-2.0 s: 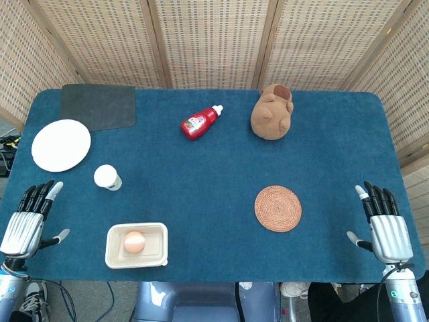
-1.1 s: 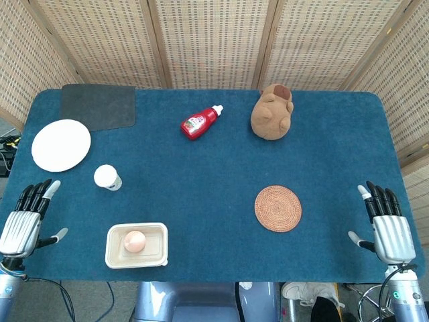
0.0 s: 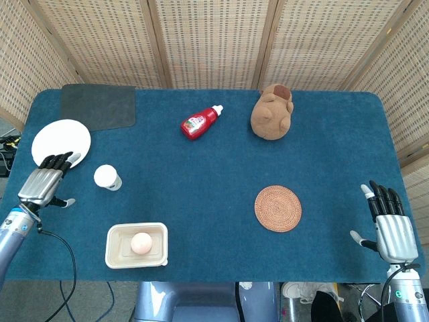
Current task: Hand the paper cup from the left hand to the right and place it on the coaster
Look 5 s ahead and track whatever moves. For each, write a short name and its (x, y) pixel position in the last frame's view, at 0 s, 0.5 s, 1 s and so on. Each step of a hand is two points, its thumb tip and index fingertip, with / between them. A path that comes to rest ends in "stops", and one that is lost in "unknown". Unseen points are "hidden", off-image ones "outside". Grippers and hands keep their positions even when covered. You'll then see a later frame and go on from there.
white paper cup: (107, 177) (107, 177) (107, 177) (108, 178) (121, 176) (154, 165) (202, 168) (228, 175) (234, 179) stops
pale brown egg: (141, 243) (133, 246) (135, 243) stops
left robot hand: (74, 201)/(79, 155) (84, 193)/(94, 150) (97, 193)/(109, 152) (104, 193)/(115, 162) (117, 186)/(126, 163) (148, 176)/(160, 151) (194, 178)/(208, 153) (218, 187)/(237, 160) (220, 195)/(245, 160) (200, 188)/(224, 148) (127, 184)/(137, 135)
right robot hand: (351, 232)/(363, 186) (353, 232)/(365, 185) (354, 231)/(367, 185) (355, 231)/(368, 184) (357, 230)/(372, 184) (362, 229)/(379, 183) (370, 228)/(390, 182) (379, 227)/(404, 182) (382, 227)/(408, 183) (375, 227)/(398, 182) (362, 229)/(379, 182)

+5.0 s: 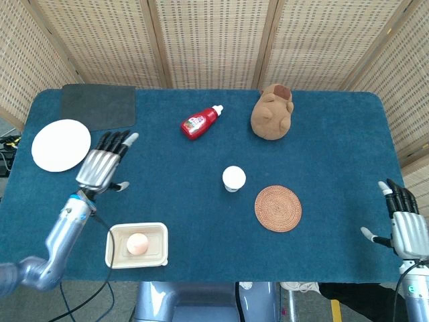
white paper cup: (234, 178) (234, 178) (234, 178) (234, 178) (234, 178) (234, 178) (234, 182) (237, 182) (278, 192) (281, 201) (280, 204)
left robot hand: (127, 184)/(137, 135) (79, 207)/(73, 157) (65, 218)/(55, 169) (65, 217)/(55, 168) (66, 217)/(58, 168) (68, 217)/(60, 169) (68, 218)/(60, 169) (68, 218)/(60, 169) (71, 220)/(65, 171) stops
right robot hand: (362, 229)/(379, 182) (345, 228)/(354, 181) (306, 216)/(304, 171) (253, 197)/(237, 154) (241, 197)/(227, 160) (240, 193)/(227, 160) (239, 193)/(228, 166) (243, 194)/(232, 166) (284, 204)/(276, 174) (287, 213)/(278, 184) (286, 218)/(278, 186)

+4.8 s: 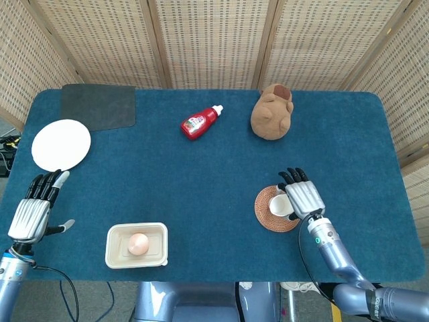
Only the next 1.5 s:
right robot hand: (286, 217)/(278, 188) (287, 218)/(278, 184) (300, 217)/(293, 176) (326, 221)/(326, 176)

